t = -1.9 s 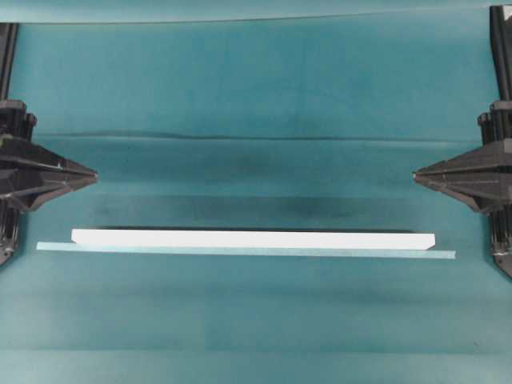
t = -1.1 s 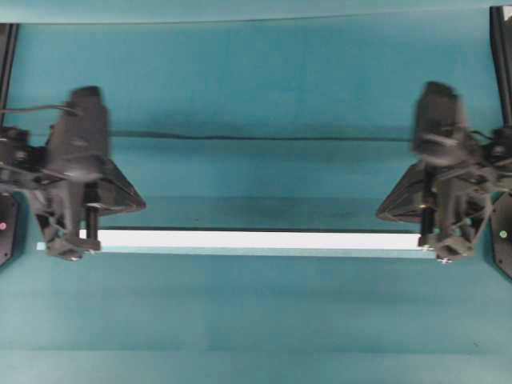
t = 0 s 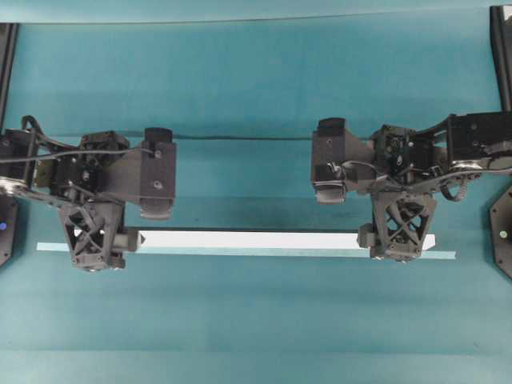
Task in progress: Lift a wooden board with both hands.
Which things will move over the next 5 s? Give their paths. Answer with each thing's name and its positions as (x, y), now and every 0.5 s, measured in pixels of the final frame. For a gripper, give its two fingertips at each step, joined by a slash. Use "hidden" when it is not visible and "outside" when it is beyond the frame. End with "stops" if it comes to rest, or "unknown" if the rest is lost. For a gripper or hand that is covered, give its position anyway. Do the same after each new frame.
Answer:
long white wooden board: (253, 240) (253, 240) (253, 240) (253, 240) (253, 240) (253, 240) (254, 239) (255, 233) (254, 225) (258, 217) (261, 209)
robot's left gripper: (151, 193)/(150, 241) (153, 196)/(153, 252) (161, 202)/(162, 254) (165, 205)/(166, 256) (165, 215)/(166, 257) (166, 232)/(166, 242) (166, 231)/(166, 241) (163, 225)/(163, 236) (156, 215)/(156, 227) (157, 206)/(158, 217) (154, 198)/(155, 210)
robot's right gripper: (357, 245)/(358, 188) (358, 249)/(361, 196) (346, 264)/(348, 213) (344, 267)/(346, 218) (341, 261)/(342, 221) (342, 248)/(342, 235) (343, 249)/(343, 236) (346, 244)/(347, 231) (352, 237)/(353, 222) (361, 229)/(361, 214) (367, 220)/(367, 204)

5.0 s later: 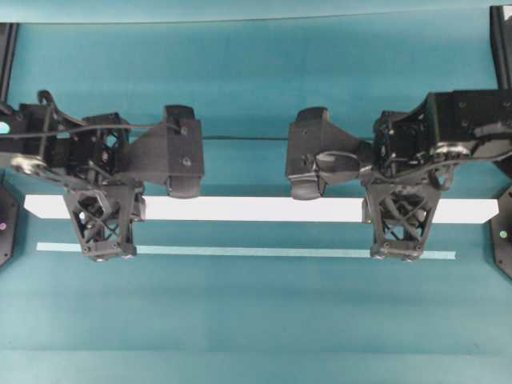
long white wooden board: (261, 209) (262, 197) (261, 184) (260, 174) (261, 171) (260, 171) (259, 174) (256, 191) (253, 209) (251, 217) (250, 228)
robot's left gripper: (154, 198)/(155, 210) (150, 184)/(151, 197) (143, 172)/(145, 186) (135, 162)/(136, 177) (135, 160)/(136, 175) (131, 158)/(132, 173) (130, 160)/(132, 176) (144, 181)/(145, 194) (150, 199)/(151, 211) (155, 211)/(156, 222) (162, 219)/(163, 229)
robot's right gripper: (367, 220)/(367, 204) (379, 210)/(380, 193) (382, 199)/(383, 180) (380, 186)/(381, 166) (377, 182)/(378, 162) (375, 182)/(377, 162) (374, 185)/(375, 165) (364, 205)/(365, 188) (351, 218)/(352, 202) (340, 224)/(340, 209) (333, 236)/(334, 222)

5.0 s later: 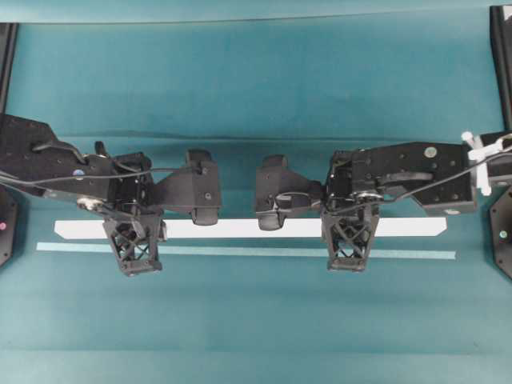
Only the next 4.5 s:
robot's left gripper: (162, 219)/(163, 229) (167, 224)/(168, 234) (168, 227)/(170, 237) (171, 226)/(172, 236) (170, 227)/(171, 236) (172, 228)/(173, 237) (166, 210)/(172, 253) (164, 208)/(169, 258) (160, 188)/(159, 248) (136, 169)/(132, 235)
robot's right gripper: (333, 236)/(334, 222) (331, 245)/(332, 232) (328, 249)/(329, 236) (332, 248)/(332, 235) (330, 248)/(330, 235) (328, 248)/(329, 235) (325, 266)/(330, 220) (321, 265)/(327, 218) (320, 252)/(324, 199) (341, 236)/(342, 177)

